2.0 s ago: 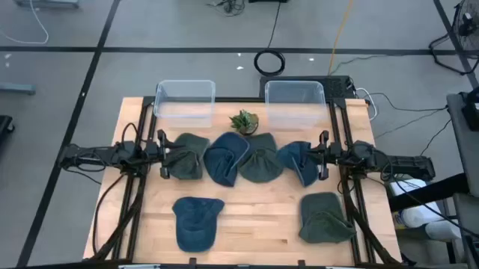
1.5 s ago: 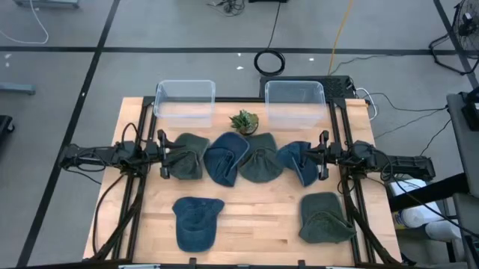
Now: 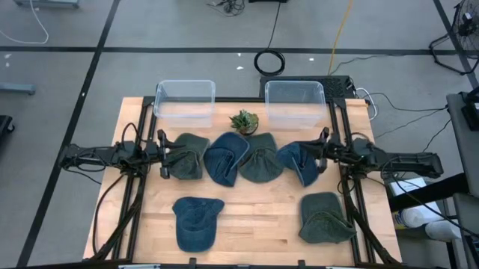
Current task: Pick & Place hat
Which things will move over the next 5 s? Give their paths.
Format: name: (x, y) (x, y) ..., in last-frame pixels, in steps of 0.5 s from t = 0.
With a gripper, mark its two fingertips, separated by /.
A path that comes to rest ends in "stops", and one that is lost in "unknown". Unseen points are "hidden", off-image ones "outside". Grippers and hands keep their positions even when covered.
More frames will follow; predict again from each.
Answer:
robot's right gripper: (300, 143)/(301, 142) (302, 137)/(303, 132) (306, 144)/(304, 133) (308, 153)/(302, 141) (292, 143)/(291, 133) (296, 151)/(299, 145) (297, 165)/(303, 161) (299, 169)/(306, 164) (301, 178)/(308, 173) (297, 181)/(304, 177) (300, 181)/(304, 179)

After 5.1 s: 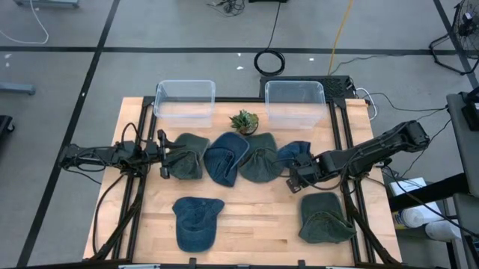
blue baseball cap: (299, 161) (297, 161) (293, 147) (288, 133) (277, 115) (260, 100) (247, 89) (235, 85) (227, 97) (226, 113) (228, 127)
robot's left gripper: (187, 146)/(188, 155) (187, 146)/(188, 156) (187, 146)/(188, 155) (187, 146)/(187, 155) (186, 146)/(187, 154) (179, 139)/(178, 147) (170, 132)/(167, 140) (170, 132)/(166, 139) (165, 126)/(163, 133) (151, 108)/(150, 116) (162, 97)/(163, 107)
robot's right gripper: (301, 180)/(302, 180) (304, 179)/(304, 179) (307, 179)/(307, 179) (299, 159)/(299, 159) (279, 135)/(279, 135) (265, 125)/(265, 125) (256, 112)/(256, 112) (243, 112)/(243, 112) (241, 124)/(241, 124) (248, 136)/(248, 136) (256, 150)/(256, 150)

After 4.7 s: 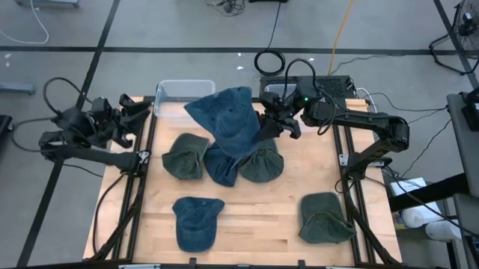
blue baseball cap: (227, 120) (229, 133) (231, 141) (231, 144) (231, 146) (231, 148) (228, 145) (211, 133) (193, 121) (188, 115) (184, 111)
robot's left gripper: (154, 103)/(153, 111) (170, 99)/(170, 109) (195, 108)/(193, 119) (218, 115)/(218, 126) (224, 127)/(221, 137) (222, 140)/(221, 141) (216, 136)/(216, 136) (195, 129)/(195, 129) (187, 103)/(187, 103) (187, 98)/(187, 99) (185, 103)/(185, 103)
robot's right gripper: (252, 141)/(252, 141) (258, 154)/(258, 154) (259, 158)/(259, 158) (259, 161)/(259, 161) (260, 162)/(260, 162) (260, 162)/(260, 162) (255, 156)/(252, 155) (250, 134)/(243, 130) (250, 125)/(243, 121) stops

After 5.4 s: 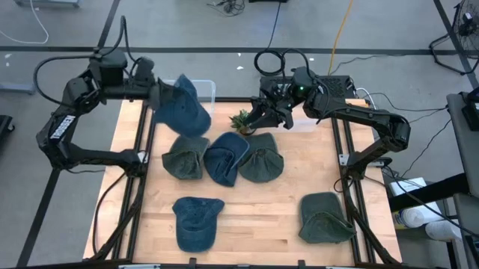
blue baseball cap: (183, 108) (180, 100) (180, 95) (192, 105) (193, 107) (192, 106) stops
robot's left gripper: (184, 91)/(184, 91) (184, 76)/(184, 76) (187, 72)/(187, 73) (200, 90)/(201, 90) (200, 96)/(201, 96) (185, 96)/(190, 99) (179, 94)/(183, 95) (181, 67)/(185, 69) (194, 77)/(197, 81) (197, 87)/(200, 90) (188, 92)/(191, 95)

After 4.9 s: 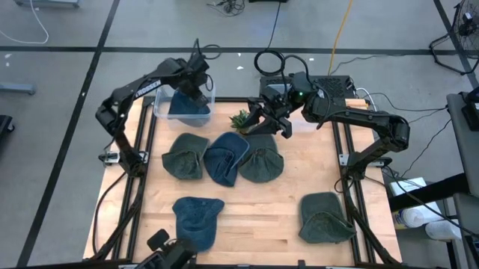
robot's left gripper: (192, 94)/(195, 97) (181, 100)/(185, 102) (184, 110)/(187, 112) (188, 102)/(191, 104) (194, 93)/(197, 96) (194, 92)/(193, 100) (182, 97)/(176, 107) (178, 108)/(169, 117) (178, 111)/(170, 118) (181, 112)/(173, 119) (182, 111)/(174, 119)
robot's right gripper: (248, 133)/(241, 127) (248, 135)/(241, 130) (248, 135)/(241, 130) (248, 135)/(241, 129) (239, 123)/(234, 117) (239, 122)/(234, 115) (239, 133)/(235, 117) (243, 144)/(240, 128) (244, 154)/(242, 138) (239, 161)/(235, 147) (239, 161)/(235, 148)

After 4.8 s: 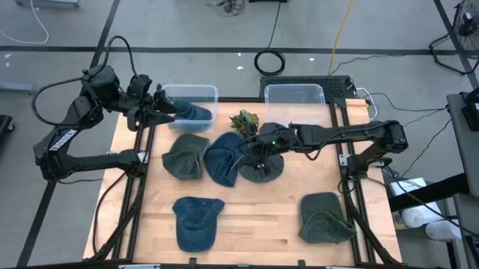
blue baseball cap: (225, 158) (225, 158) (225, 158) (225, 158) (225, 158) (225, 158) (230, 156) (236, 154) (241, 156) (239, 172) (237, 184)
robot's left gripper: (182, 111)/(174, 119) (183, 109)/(176, 117) (183, 108)/(176, 116) (183, 108)/(176, 116) (183, 108)/(176, 116) (183, 108)/(177, 116) (190, 106)/(185, 114) (195, 106)/(191, 116) (195, 106)/(191, 117) (195, 107)/(190, 119) (199, 116)/(193, 131)
robot's right gripper: (239, 162)/(235, 148) (242, 160)/(237, 148) (244, 158)/(239, 147) (245, 153)/(240, 143) (248, 156)/(242, 147) (246, 152)/(245, 151) (246, 148)/(246, 148) (259, 149)/(259, 149) (270, 159)/(270, 159) (274, 171)/(274, 171) (271, 180)/(271, 180)

